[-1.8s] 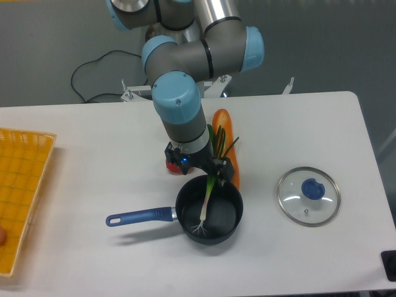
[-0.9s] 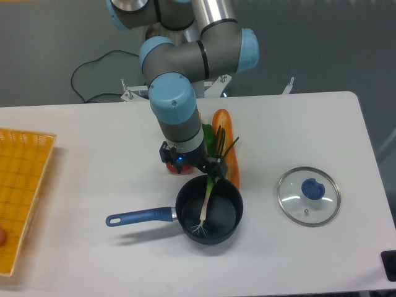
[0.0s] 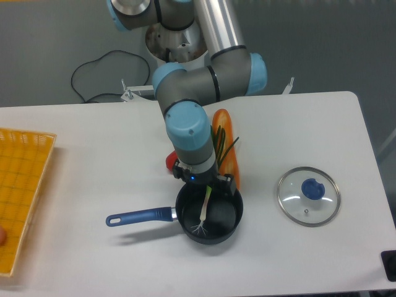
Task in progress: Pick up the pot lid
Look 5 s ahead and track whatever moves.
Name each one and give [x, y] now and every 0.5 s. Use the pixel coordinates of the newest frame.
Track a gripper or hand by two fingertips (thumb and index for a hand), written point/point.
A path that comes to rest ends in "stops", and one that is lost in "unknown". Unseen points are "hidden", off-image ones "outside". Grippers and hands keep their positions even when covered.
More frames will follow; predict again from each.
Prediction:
green onion: [213, 175] [213, 175] [213, 175] [216, 176] [219, 176] [207, 179] [191, 183] [179, 190] [185, 207] [188, 217] [189, 220]
gripper: [224, 195]/[193, 185] [228, 199]/[200, 188] [225, 198]/[202, 189] [212, 194]/[212, 194] [213, 192]/[213, 192] [200, 193]/[200, 193] [180, 194]/[180, 194] [167, 202]/[167, 202] [171, 221]/[171, 221] [174, 232]/[174, 232] [172, 233]/[172, 233]

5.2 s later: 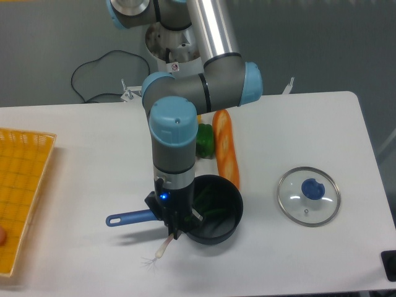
green onion: [189, 221] [195, 224] [199, 227] [197, 233] [193, 241] [181, 263] [171, 283] [204, 280] [256, 232] [252, 211] [249, 209]
human hand: outside outside outside outside outside outside outside outside [249, 269]/[242, 259] [259, 254]/[252, 231] outside
gripper: [175, 236]/[175, 236] [187, 240]/[187, 240] [190, 243]/[190, 243] [198, 248]/[181, 239] [199, 249]/[180, 240] [197, 241]/[183, 232] [204, 235]/[185, 224] [222, 226]/[194, 212] [240, 212]/[206, 198] [241, 210]/[206, 195] [242, 190]/[211, 174]

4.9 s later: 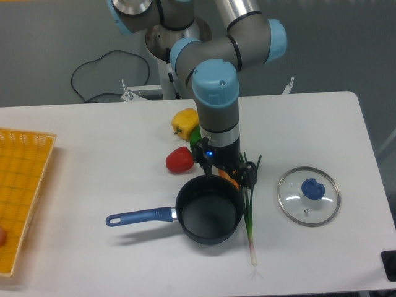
green onion: [249, 209] [249, 209] [249, 209] [249, 209] [249, 209] [249, 209] [249, 209] [240, 212] [219, 218] [198, 225] [186, 228]
human hand: outside outside outside outside outside outside outside [244, 254]/[229, 244] [211, 255]/[198, 245] [177, 256]/[167, 247] [157, 257]/[146, 245]
gripper: [241, 191]/[210, 175] [244, 184]/[215, 165] [283, 173]/[252, 155] [311, 181]/[278, 165] [330, 186]/[298, 171] [333, 192]/[302, 178] [332, 193]/[301, 180] [328, 195]/[300, 182] [324, 194]/[302, 184] [321, 193]/[306, 186] [322, 191]/[309, 185]

